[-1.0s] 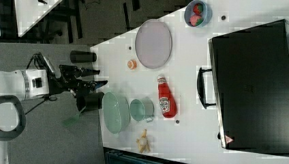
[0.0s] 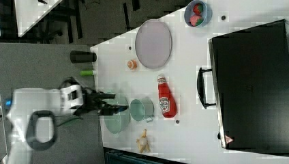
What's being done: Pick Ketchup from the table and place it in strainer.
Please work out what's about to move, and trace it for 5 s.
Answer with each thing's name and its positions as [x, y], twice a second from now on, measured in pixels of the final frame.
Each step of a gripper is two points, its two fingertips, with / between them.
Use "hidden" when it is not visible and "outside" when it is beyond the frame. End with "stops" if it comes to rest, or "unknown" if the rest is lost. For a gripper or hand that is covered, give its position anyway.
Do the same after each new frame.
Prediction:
red ketchup bottle: [166, 99] [166, 99] [166, 99] [166, 98] [165, 96] [150, 96] [129, 96] [116, 101] [106, 108] [109, 110] [116, 112]
black robot gripper: [127, 108]/[115, 96] [145, 101]/[137, 96] [161, 99]/[156, 97] [169, 101]/[164, 98] [171, 99]/[164, 96] [157, 98]/[150, 96] [136, 99]/[129, 97] [123, 104]/[117, 103] [112, 112]/[107, 111] [114, 115]/[109, 114] [118, 117]/[113, 117]

